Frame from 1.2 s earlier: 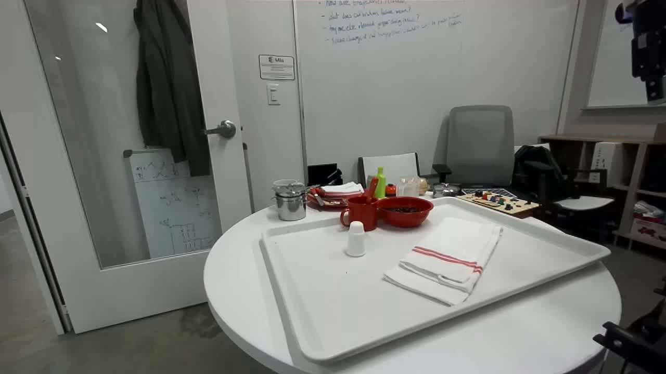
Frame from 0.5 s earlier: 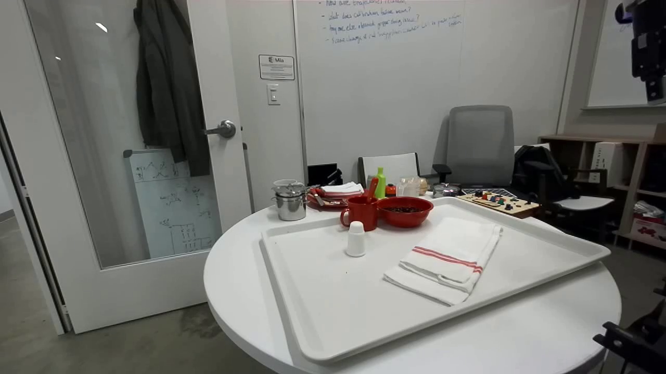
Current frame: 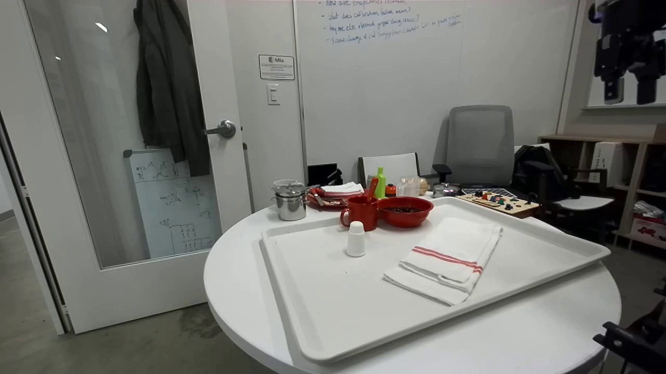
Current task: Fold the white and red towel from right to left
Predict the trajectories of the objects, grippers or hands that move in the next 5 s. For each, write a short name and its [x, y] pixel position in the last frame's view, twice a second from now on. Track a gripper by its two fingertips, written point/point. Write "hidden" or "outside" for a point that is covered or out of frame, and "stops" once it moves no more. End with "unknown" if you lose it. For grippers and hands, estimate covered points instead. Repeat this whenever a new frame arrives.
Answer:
gripper: [646, 104]/[616, 105] [576, 131]/[553, 136] [535, 157]/[517, 162] [527, 162]/[507, 166] [484, 165]/[464, 170] [483, 196]/[464, 202] [483, 212]/[464, 218] [482, 224]/[467, 228] [475, 230]/[471, 231] [471, 227]/[469, 228] [468, 212]/[466, 212]

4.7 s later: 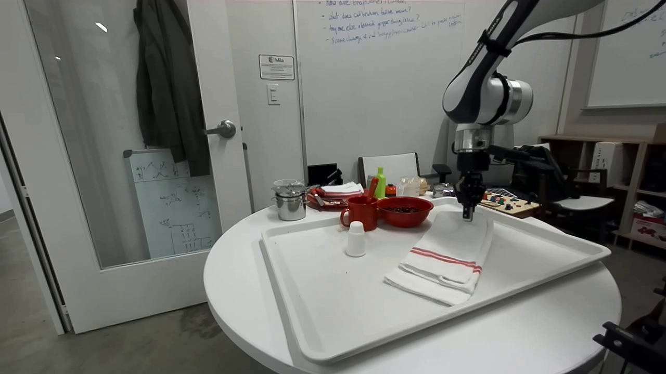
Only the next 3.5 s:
gripper: [470, 222]/[468, 222] [464, 207]/[462, 207] [449, 204]/[447, 204] [440, 206]/[439, 206] [436, 214]/[434, 213] [434, 221]/[432, 221] [442, 234]/[441, 234] [444, 235]/[435, 231]

